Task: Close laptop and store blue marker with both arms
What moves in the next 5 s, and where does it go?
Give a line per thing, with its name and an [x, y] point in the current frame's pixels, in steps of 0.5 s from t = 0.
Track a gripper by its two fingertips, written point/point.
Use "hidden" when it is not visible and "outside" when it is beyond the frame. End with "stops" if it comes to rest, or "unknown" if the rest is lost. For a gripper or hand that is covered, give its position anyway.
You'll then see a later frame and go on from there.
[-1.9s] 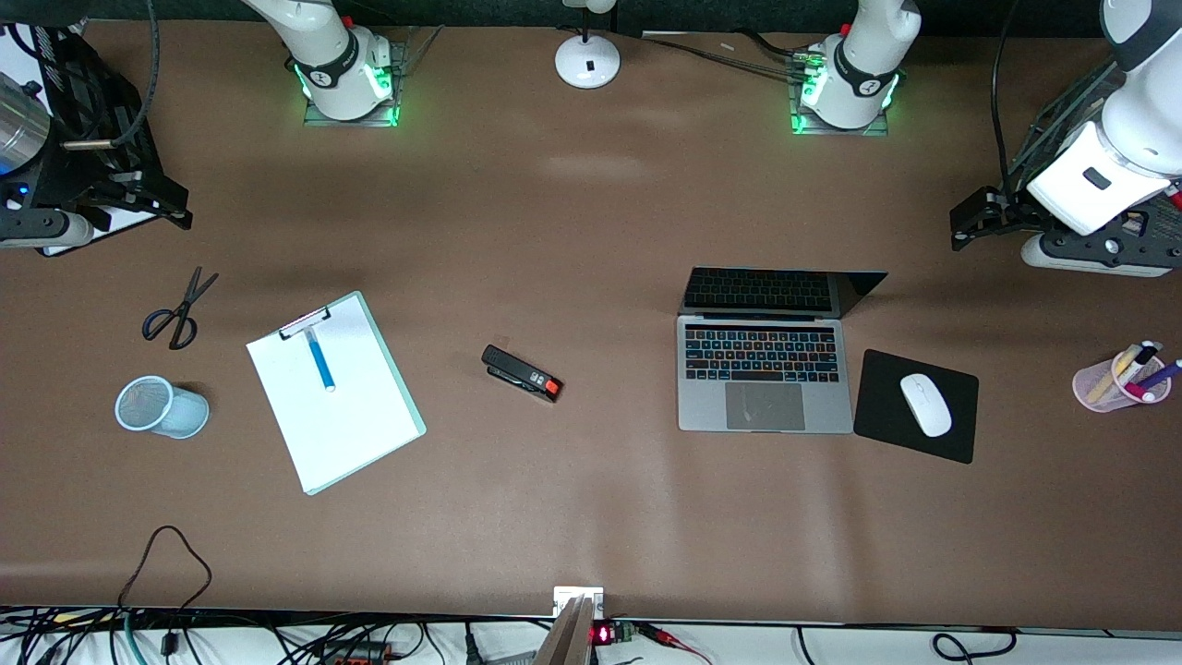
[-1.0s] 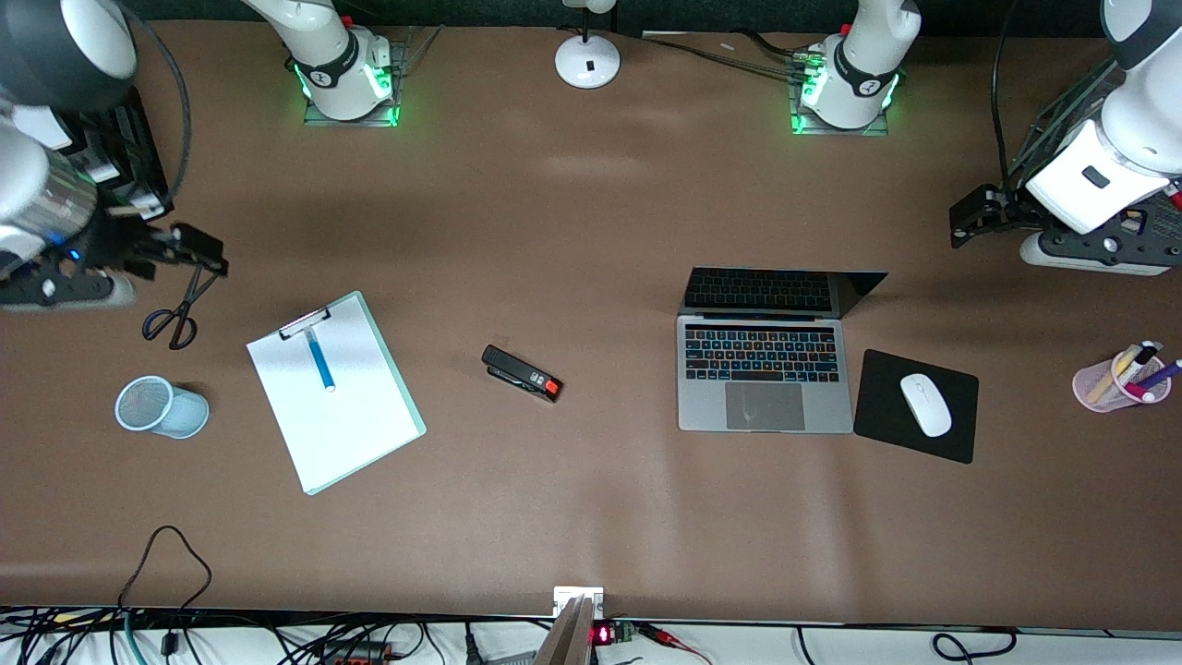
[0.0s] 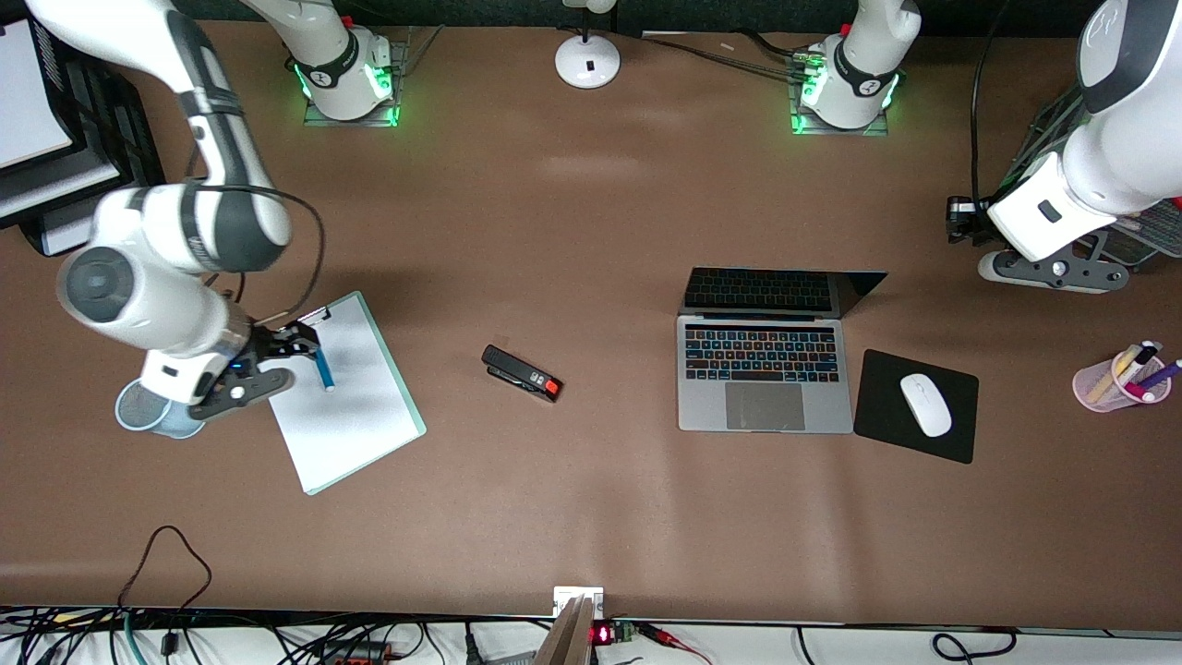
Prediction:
blue marker: [319, 358] hidden hidden hidden hidden hidden hidden [216, 405] [188, 406] [139, 409] [116, 408]
silver laptop: [766, 351] [766, 351] [766, 351] [766, 355] [766, 360] [766, 364] [765, 369] stops
robot's left gripper: [949, 237]/[974, 240] [904, 220]/[905, 220] [807, 215]/[807, 215] [765, 216]/[766, 216] [789, 272]/[790, 272] [794, 326]/[794, 326] [781, 379]/[781, 379] [766, 398]/[766, 399] [761, 416]/[761, 416] [783, 415]/[783, 415] [805, 375]/[825, 377]
robot's right gripper: [259, 376]/[310, 356] [294, 382]/[329, 364] [314, 384]/[340, 369] [310, 388]/[332, 375] [315, 387]/[331, 377] [319, 387]/[328, 382] [292, 406]/[301, 400] [234, 411]/[244, 404] [193, 412]/[201, 403] [139, 419]/[146, 408] [124, 416]/[130, 405]

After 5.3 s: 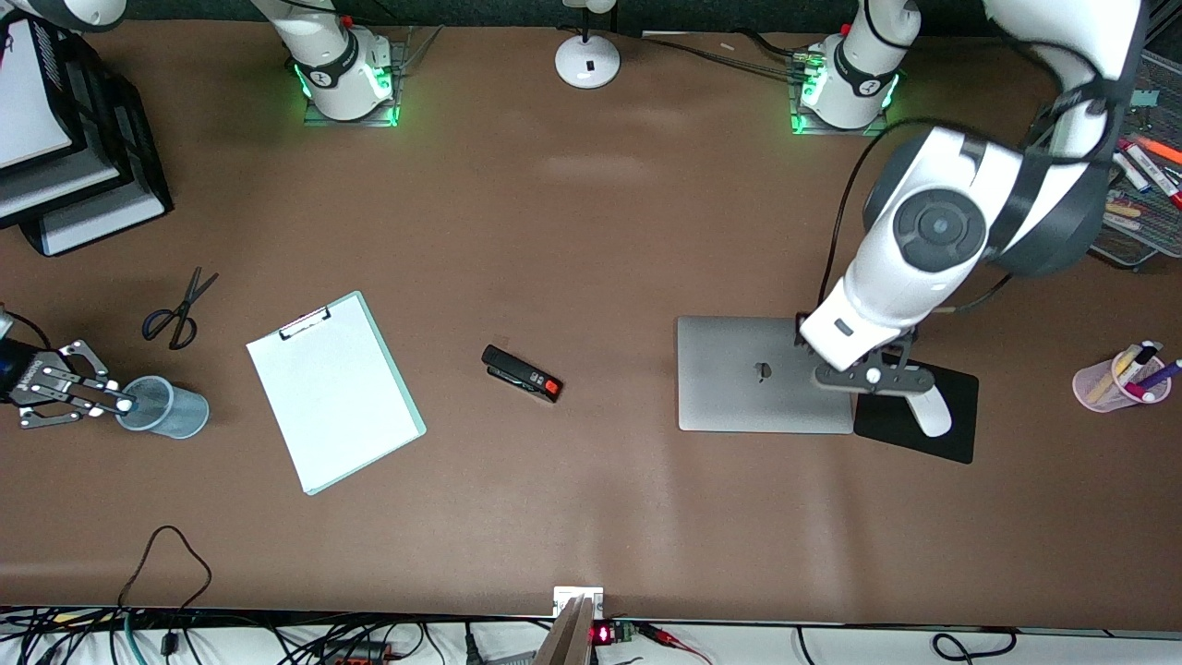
blue marker: [122, 405] [153, 410] stops
robot's left gripper: [812, 347]/[861, 350] [865, 273]/[937, 281] [928, 269]/[1000, 277] [929, 269]/[1000, 278] [946, 270]/[1016, 272] [982, 248]/[1054, 249] [974, 238]/[1047, 242] [972, 240]/[1045, 247] stops
robot's right gripper: [132, 412]/[138, 402] [143, 418]/[155, 397] [125, 431]/[152, 377] [120, 424]/[153, 372] [84, 387]/[143, 345] [98, 315]/[169, 292] [108, 261]/[182, 249] [105, 227]/[180, 221] stops

